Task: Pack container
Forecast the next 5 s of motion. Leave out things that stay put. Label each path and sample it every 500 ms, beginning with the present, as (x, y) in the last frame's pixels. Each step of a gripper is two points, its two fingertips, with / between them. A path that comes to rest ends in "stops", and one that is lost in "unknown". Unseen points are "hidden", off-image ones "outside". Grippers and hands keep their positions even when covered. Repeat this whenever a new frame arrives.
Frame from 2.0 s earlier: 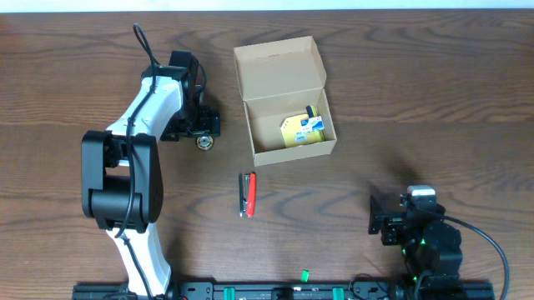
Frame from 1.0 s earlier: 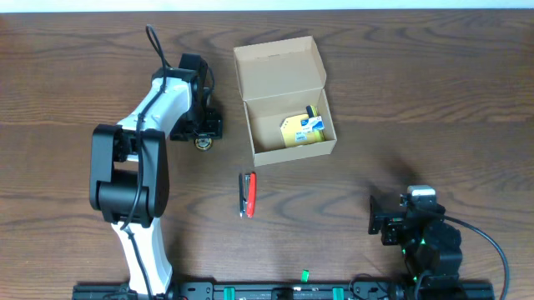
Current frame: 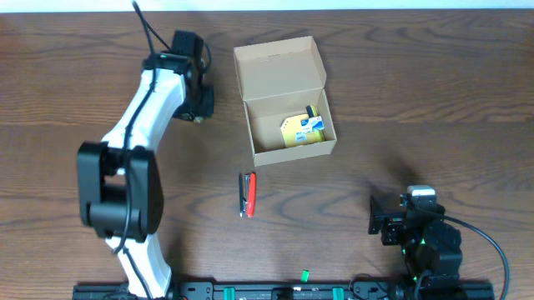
correction tape dispenser: (197, 110) hidden hidden hidden (274, 138) stops
robot's left gripper: (189, 109)/(203, 109) (205, 85)/(221, 87) (257, 93)/(272, 96) (269, 124)/(283, 128) (263, 127)/(287, 134) (263, 112)/(290, 120) (243, 84)/(287, 91) (216, 127)/(259, 132) (233, 179)/(270, 186) (229, 200)/(266, 207) (237, 205)/(272, 219)

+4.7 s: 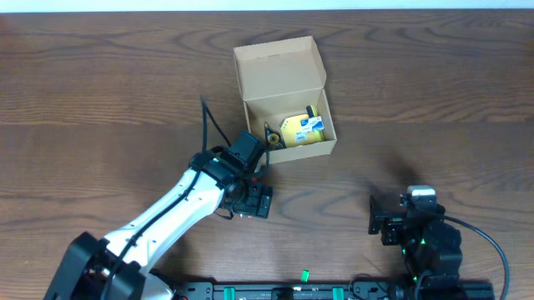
robot's left gripper: (229, 202)/(266, 209) (236, 204)/(270, 220) (243, 199)/(276, 200) (236, 201)/(272, 188) (229, 210)/(265, 195) (230, 210)/(263, 199) (239, 206)/(255, 201) (245, 204)/(252, 201) (227, 170)/(235, 167) (253, 112)/(263, 111) (270, 118)/(278, 118)

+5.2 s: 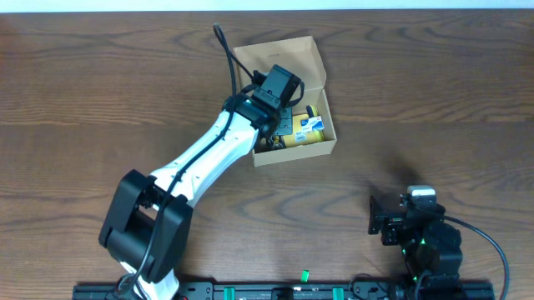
robot's left gripper: (269, 121)/(277, 121) (268, 130)/(276, 130) (261, 132)/(282, 131) (261, 130)/(284, 129) (227, 78)/(263, 71) (141, 120)/(191, 103) (124, 123)/(176, 108) (90, 198)/(137, 171) (168, 139)/(206, 120) (175, 101)/(177, 100) (209, 90)/(209, 89)
robot's right gripper: (372, 198)/(415, 195) (372, 198)/(415, 195) (372, 198)/(415, 195) (372, 198)/(415, 195) (372, 198)/(415, 195) (372, 198)/(415, 195) (372, 198)/(415, 195) (372, 193)/(414, 191) (369, 156)/(410, 156) (377, 93)/(377, 93) (397, 75)/(397, 75)

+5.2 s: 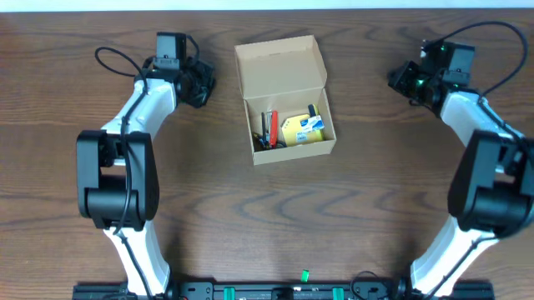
cardboard box with hinged lid: (285, 100) (285, 100) (285, 100) (285, 99) (285, 96) (286, 101) (288, 111) (289, 122) (288, 127) (285, 130) (282, 132)
robot's left gripper: (214, 81)/(214, 81) (226, 86)/(226, 85) (237, 88)/(237, 87) (243, 82)/(243, 81) (247, 73)/(247, 72) (243, 56)/(243, 55) (249, 58)/(249, 57) (252, 49)/(252, 48) (252, 50)/(252, 49) (225, 60)/(226, 59) (195, 77)/(196, 77)
robot's right gripper: (388, 74)/(388, 74) (354, 74)/(354, 74) (319, 75)/(319, 75) (311, 71)/(311, 71) (305, 66)/(305, 66) (304, 64)/(304, 64) (304, 58)/(304, 58) (308, 69)/(308, 69) (300, 101)/(300, 101) (295, 122)/(295, 122) (287, 136)/(287, 136)

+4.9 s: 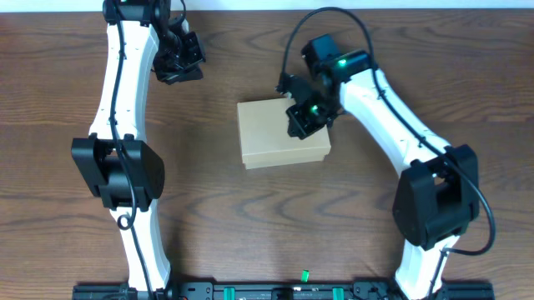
robot's left gripper: (199, 77)/(199, 76) (185, 70)/(186, 70) (115, 81)/(158, 64) (80, 113)/(127, 91) (113, 204)/(162, 195) (116, 209)/(165, 201) (118, 222)/(168, 216) (134, 201)/(180, 204) (129, 211)/(173, 210) stops
robot's right gripper: (289, 134)/(289, 134) (287, 136)/(287, 136) (274, 121)/(308, 99) (325, 129)/(365, 109) (347, 194)/(388, 178) (351, 202)/(392, 189) (352, 210)/(393, 197) stops

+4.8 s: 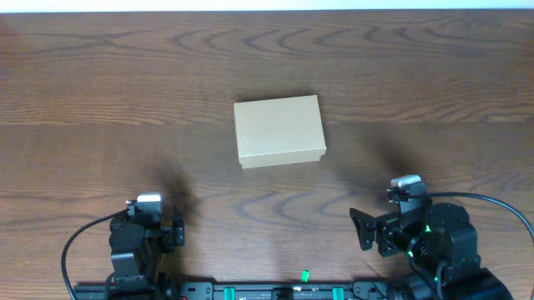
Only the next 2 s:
robot's right gripper: (352, 211)/(393, 198) (367, 205)/(412, 197) (374, 202)/(417, 200) stops

